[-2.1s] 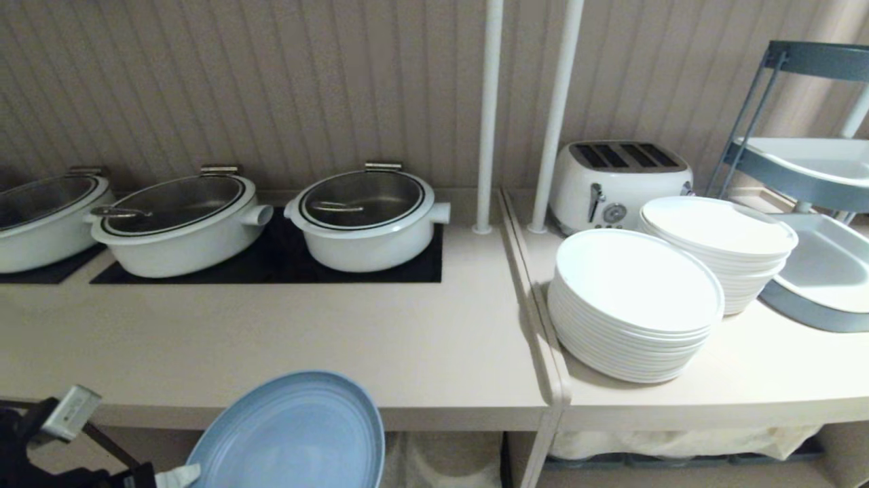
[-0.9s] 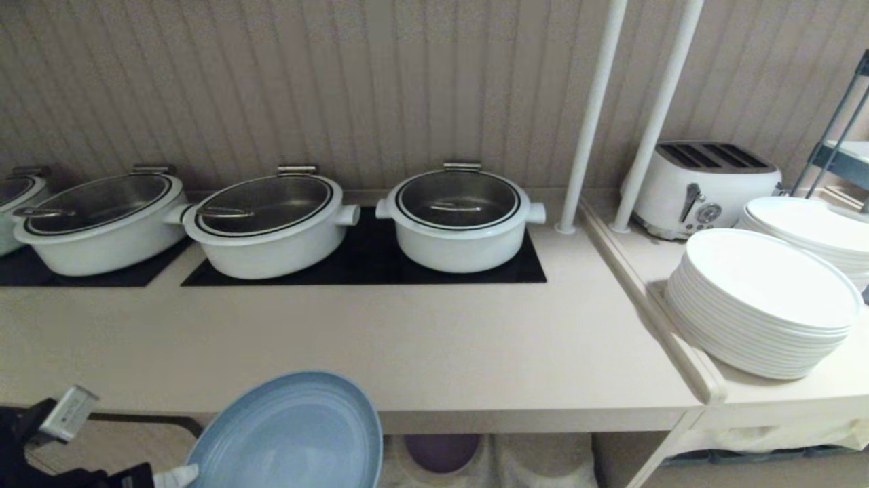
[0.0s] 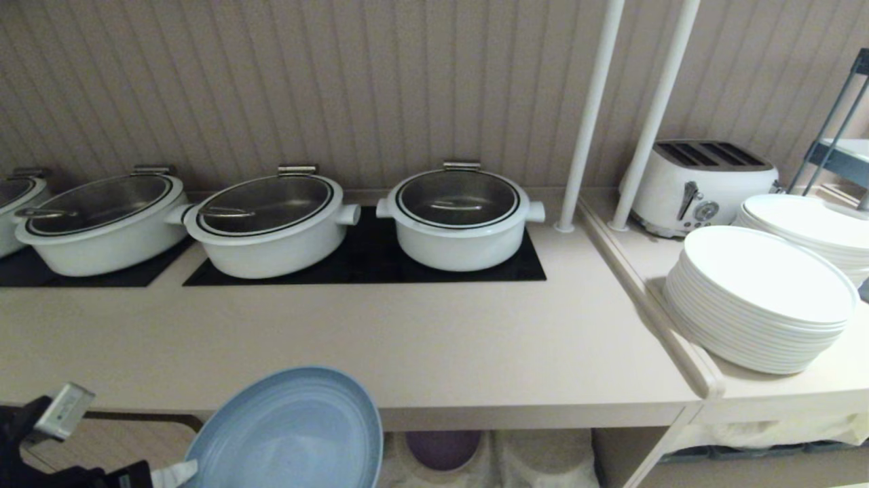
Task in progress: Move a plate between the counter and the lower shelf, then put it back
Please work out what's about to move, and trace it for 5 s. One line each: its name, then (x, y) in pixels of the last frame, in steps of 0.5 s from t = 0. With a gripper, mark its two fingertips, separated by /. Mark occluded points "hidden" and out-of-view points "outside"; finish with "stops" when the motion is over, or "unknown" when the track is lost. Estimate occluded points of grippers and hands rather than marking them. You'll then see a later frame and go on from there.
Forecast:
blue plate: (280, 458) (286, 447) (301, 419) (356, 391) (390, 357) (407, 347) (415, 348) (420, 344) (424, 341) stops
robot's left gripper: (191, 469)/(194, 467) (196, 457)/(200, 455) (221, 421)/(225, 420) (286, 376)/(289, 375) (330, 343)/(333, 342) (352, 341)/(355, 340) (363, 338)/(365, 337) (366, 338)/(368, 337) (372, 333)/(374, 332) (375, 335)/(377, 334) (360, 337)/(388, 329)

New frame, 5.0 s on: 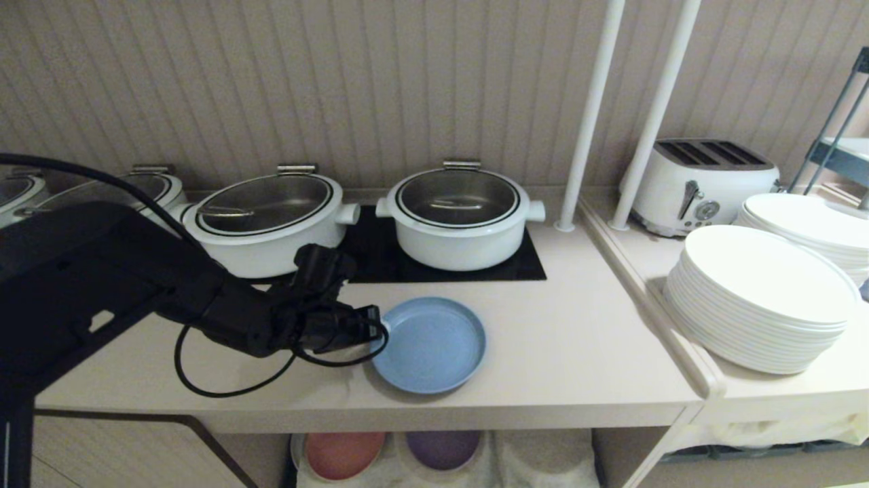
robot's left gripper: (360, 337)/(388, 329) (349, 328)/(392, 315) (337, 324)/(388, 310) (324, 333)/(363, 322) (303, 340)/(305, 339) (248, 354)/(250, 354) (213, 375)/(215, 374) (178, 419)/(181, 419) outside outside outside

